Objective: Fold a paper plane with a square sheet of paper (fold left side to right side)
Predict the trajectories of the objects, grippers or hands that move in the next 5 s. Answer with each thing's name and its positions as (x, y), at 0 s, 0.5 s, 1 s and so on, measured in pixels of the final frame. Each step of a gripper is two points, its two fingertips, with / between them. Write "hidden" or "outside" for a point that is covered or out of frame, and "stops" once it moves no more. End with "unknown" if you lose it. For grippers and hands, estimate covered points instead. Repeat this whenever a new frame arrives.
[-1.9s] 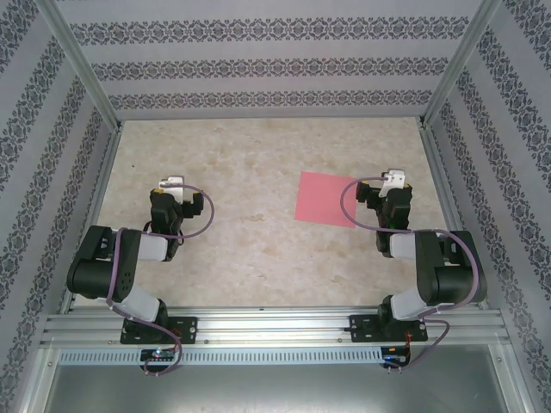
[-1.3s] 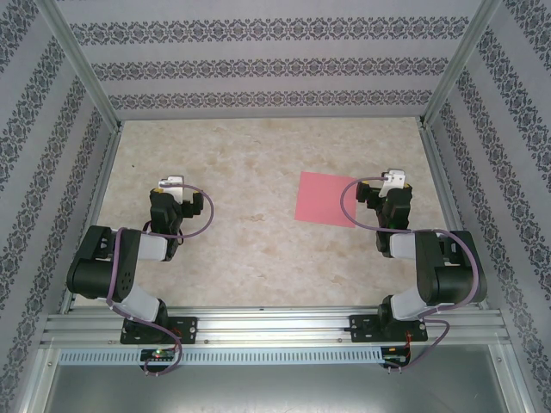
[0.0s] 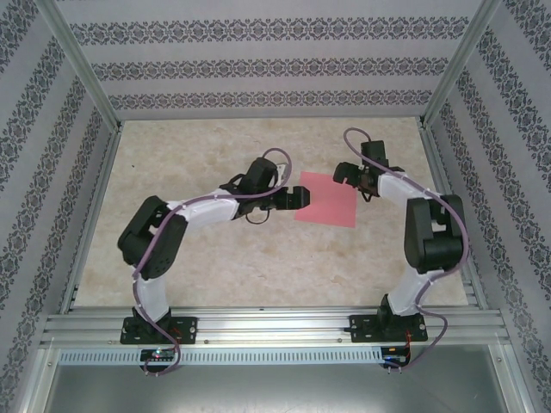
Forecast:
pink square paper sheet: (326, 199) (326, 199) (326, 199) (326, 199) (322, 199) (320, 198) (318, 183) (305, 166) (287, 162) (287, 188) (272, 226)
robot's left gripper: (285, 201)/(307, 199) (305, 209)/(327, 207) (304, 212)/(326, 208) (304, 212)/(326, 209) (304, 212)/(326, 209) (299, 216)/(322, 212) (259, 199)/(280, 193) (263, 180)/(278, 179) (271, 175)/(276, 177) (265, 192)/(266, 192) (252, 232)/(252, 232)
robot's right gripper: (340, 175)/(365, 185) (331, 178)/(356, 187) (330, 184)/(355, 193) (329, 187)/(355, 197) (324, 192)/(347, 202) (325, 201)/(333, 204) (323, 180)/(327, 183) (304, 168)/(305, 168) (294, 167)/(295, 166) (306, 165)/(313, 165) (308, 184)/(322, 189)

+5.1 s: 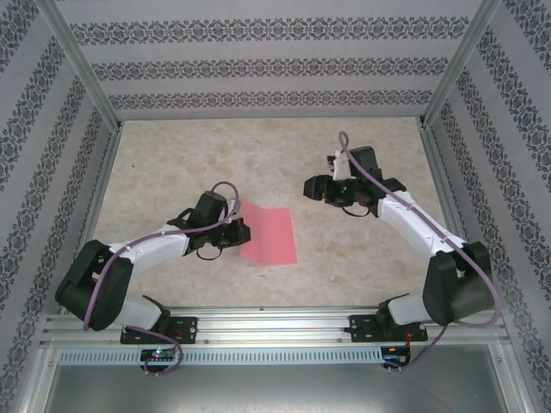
pink square paper sheet: (268, 234) (267, 231) (275, 222) (267, 217) (269, 215) (272, 214) (275, 213) (278, 213) stops
robot's left gripper: (250, 237)/(251, 236) (248, 236)/(248, 235) (254, 225)/(255, 225) (247, 221)/(247, 221) (249, 218)/(249, 217) (248, 217)/(259, 214) (260, 210)/(271, 206) (267, 217)/(278, 213) (268, 217)/(279, 213) (268, 217)/(279, 213) (256, 211)/(271, 207)
robot's right gripper: (302, 191)/(314, 195) (282, 217)/(288, 220) (277, 208)/(283, 210) (282, 210)/(288, 213) (280, 208)/(286, 211) (283, 215)/(288, 218) (283, 215)/(289, 217) (289, 199)/(298, 205) (276, 195)/(284, 202) (278, 199)/(278, 199) (289, 203)/(289, 203)

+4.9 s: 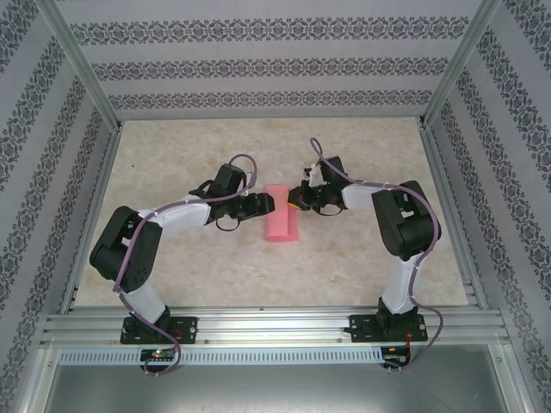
robot's left gripper: (258, 213)/(273, 208) (264, 215)/(278, 211) (265, 217)/(278, 213) (270, 218)/(281, 215) stops
robot's right gripper: (285, 202)/(285, 202) (293, 204)/(293, 204) (291, 198)/(295, 200) (303, 195)/(309, 198) (304, 197)/(310, 201) (304, 199)/(311, 203) (304, 200)/(311, 203) (304, 200)/(311, 204) (300, 203)/(306, 206) (293, 208)/(297, 210) (289, 212)/(292, 213)

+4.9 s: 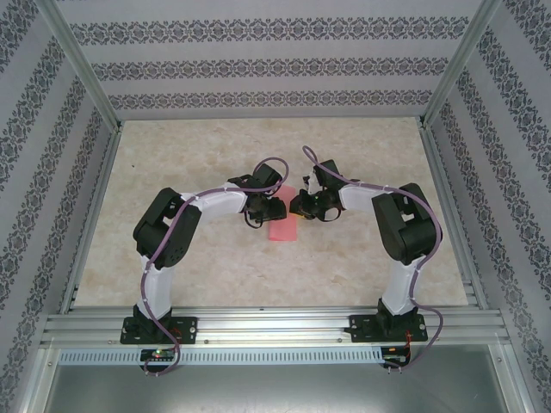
robot's left gripper: (270, 219)/(281, 217) (270, 219)/(281, 217) (265, 215)/(279, 212) (275, 207)/(282, 206) (272, 215)/(277, 214) (269, 217)/(273, 216) (269, 217)/(272, 217) (270, 218)/(273, 217) (270, 221)/(273, 221) (275, 228)/(278, 228) (281, 237)/(285, 238)
robot's right gripper: (289, 212)/(292, 213) (290, 214)/(292, 215) (290, 214)/(292, 215) (290, 214)/(293, 215) (290, 214)/(293, 215) (290, 214)/(293, 215) (284, 200)/(287, 201) (277, 204)/(279, 205) stops

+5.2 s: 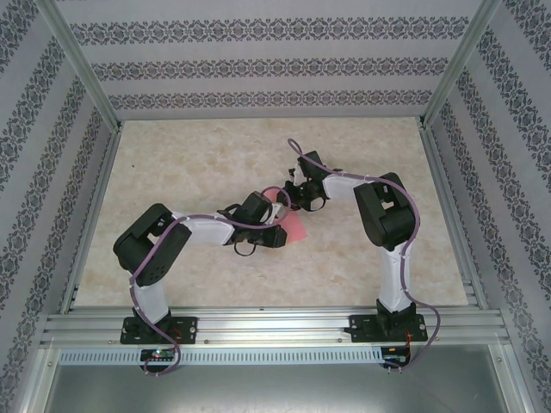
robot's left gripper: (281, 241)/(285, 241) (275, 241)/(279, 241) (274, 229)/(279, 229) (275, 231)/(279, 231) (281, 240)/(284, 240) (280, 247)/(284, 248) (266, 225)/(271, 224) (278, 223)/(283, 222) stops
robot's right gripper: (277, 204)/(279, 205) (277, 204)/(279, 205) (277, 204)/(279, 205) (277, 204)/(279, 205) (277, 204)/(279, 206) (277, 204)/(279, 205) (279, 187)/(288, 191) (296, 213)/(303, 216) (292, 217)/(296, 218) (292, 231)/(295, 232) (292, 230)/(295, 231)

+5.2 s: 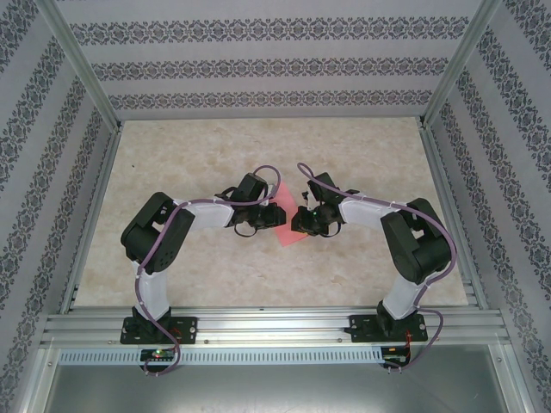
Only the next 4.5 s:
robot's left gripper: (281, 223)/(285, 221) (280, 223)/(284, 222) (276, 222)/(280, 221) (272, 214)/(277, 213) (261, 198)/(265, 196) (272, 208)/(277, 207) (275, 203)/(279, 202) (272, 201)/(276, 200) (262, 189)/(268, 187) (242, 183)/(252, 180)
robot's right gripper: (292, 230)/(296, 231) (293, 232)/(297, 233) (294, 232)/(297, 233) (294, 232)/(298, 233) (294, 232)/(298, 233) (294, 232)/(298, 233) (294, 232)/(298, 233) (293, 231)/(297, 232) (292, 229)/(296, 230) (293, 221)/(304, 223)

